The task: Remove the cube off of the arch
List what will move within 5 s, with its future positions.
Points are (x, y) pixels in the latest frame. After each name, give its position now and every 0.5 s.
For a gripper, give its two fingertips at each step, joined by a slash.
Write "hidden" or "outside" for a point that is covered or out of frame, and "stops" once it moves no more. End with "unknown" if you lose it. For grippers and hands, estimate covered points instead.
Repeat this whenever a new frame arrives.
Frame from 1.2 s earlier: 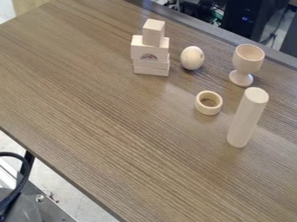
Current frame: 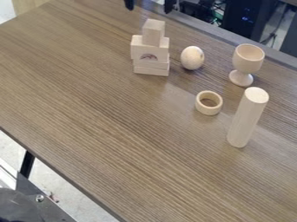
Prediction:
wooden cube: (154, 32) (154, 32) (154, 32) (154, 32) (153, 32) (154, 29) (188, 13) (268, 19) hidden hidden hidden
black gripper: (130, 10)/(168, 13) (131, 10)/(166, 14) (131, 10)/(165, 16) (135, 18)/(168, 25) (139, 27)/(168, 33) (143, 27)/(166, 32) (176, 7)/(203, 10) (256, 6)/(281, 11) outside outside (293, 142)/(295, 151)

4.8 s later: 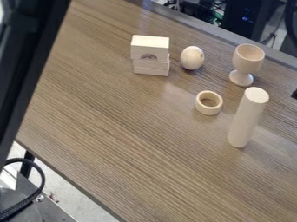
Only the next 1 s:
wooden cube: hidden (295, 162) (295, 168)
black gripper: (295, 130)/(295, 139) (286, 155)/(295, 166) (284, 144)/(295, 158)

